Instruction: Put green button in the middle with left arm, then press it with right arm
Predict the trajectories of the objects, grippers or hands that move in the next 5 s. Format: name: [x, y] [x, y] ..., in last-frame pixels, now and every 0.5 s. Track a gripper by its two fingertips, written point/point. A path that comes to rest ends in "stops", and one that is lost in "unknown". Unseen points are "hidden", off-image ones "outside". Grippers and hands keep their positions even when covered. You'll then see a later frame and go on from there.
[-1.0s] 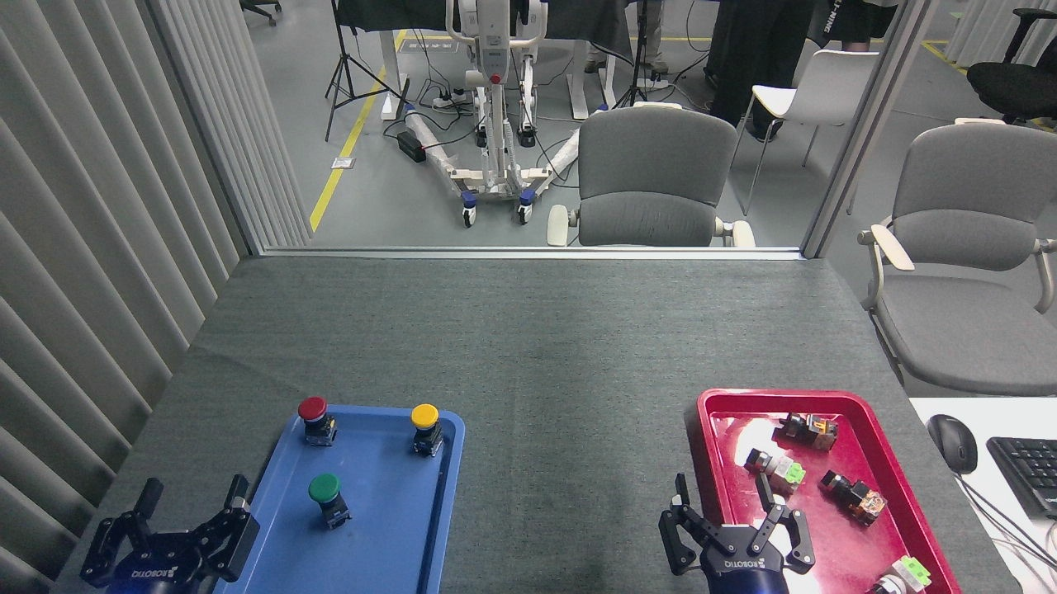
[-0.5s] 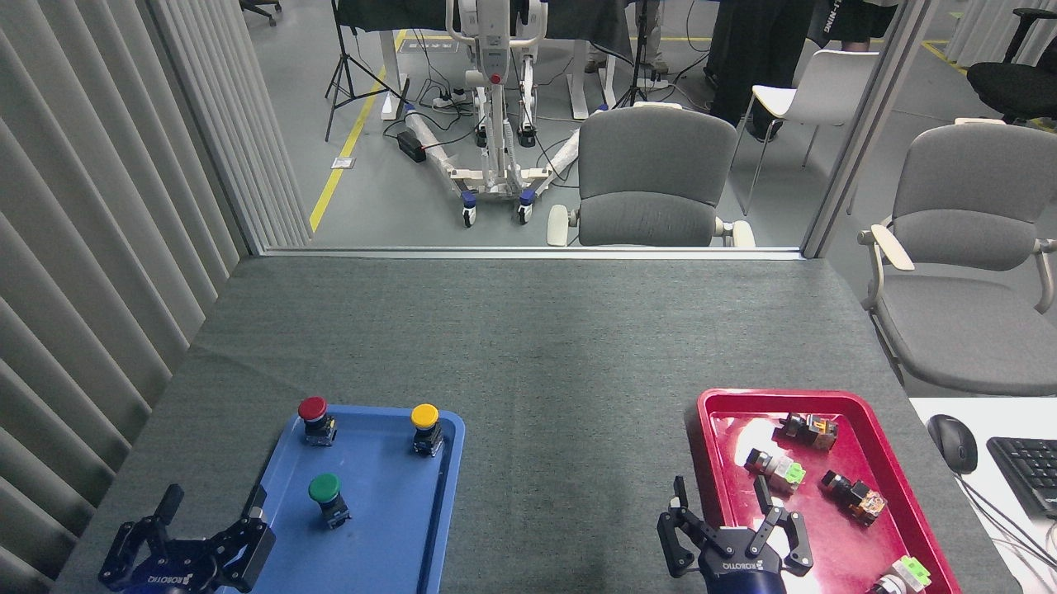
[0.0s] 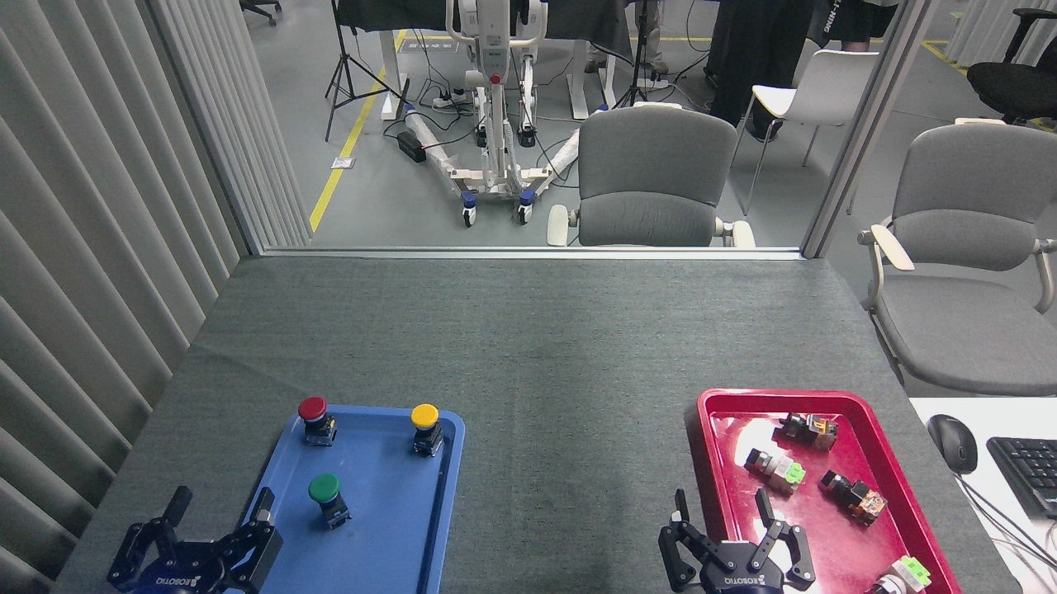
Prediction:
green push button: [329, 500] [329, 500] [329, 500] [329, 500] [329, 500] [329, 500] [335, 498] [378, 482] [506, 467] [576, 510] [586, 522]
robot's left gripper: [187, 483]/[263, 483] [188, 486]/[264, 486] [190, 492]/[265, 492] [245, 502]/[313, 504] [283, 508]/[348, 511] [303, 495]/[360, 498] [347, 487]/[351, 487] [384, 455]/[384, 455] [534, 449]/[534, 449] [564, 478]/[614, 520] [521, 471]/[577, 511]

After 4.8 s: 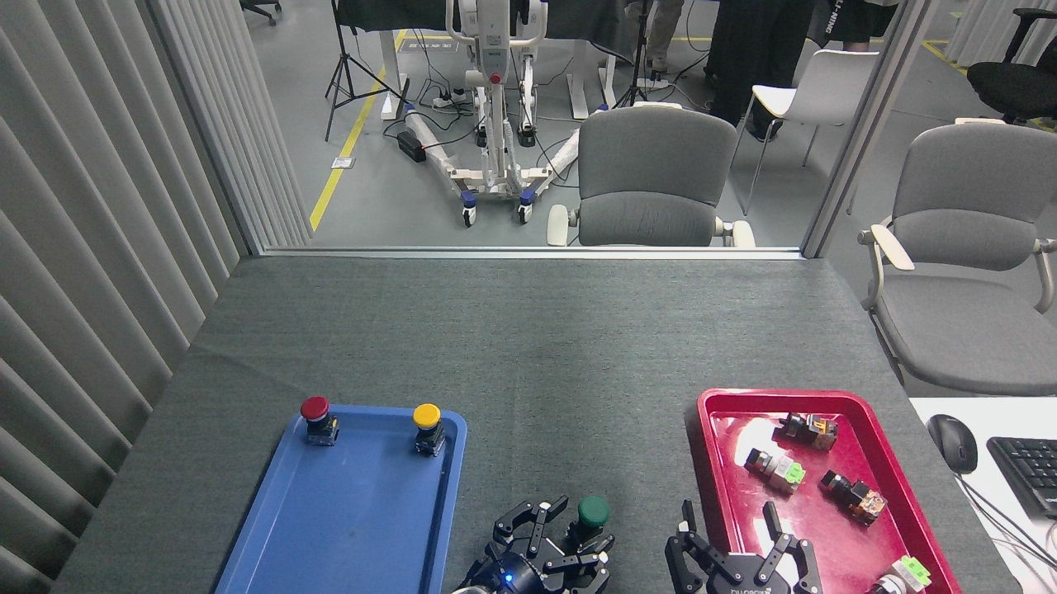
robot's left gripper: [564, 491]/[616, 533] [385, 452]/[454, 474] [212, 483]/[290, 472] [197, 471]/[277, 465] [201, 477]/[279, 473] [198, 486]/[277, 483] [197, 487]/[276, 483] [197, 490]/[276, 486] [196, 488]/[275, 484] [202, 497]/[280, 493] [206, 496]/[283, 493]
robot's right gripper: [764, 503]/[689, 502] [762, 504]/[687, 504] [681, 473]/[630, 478] [594, 470]/[575, 474] [585, 491]/[576, 493] [576, 497]/[574, 497] [616, 504]/[555, 519] [655, 479]/[586, 487] [749, 502]/[677, 499] stops

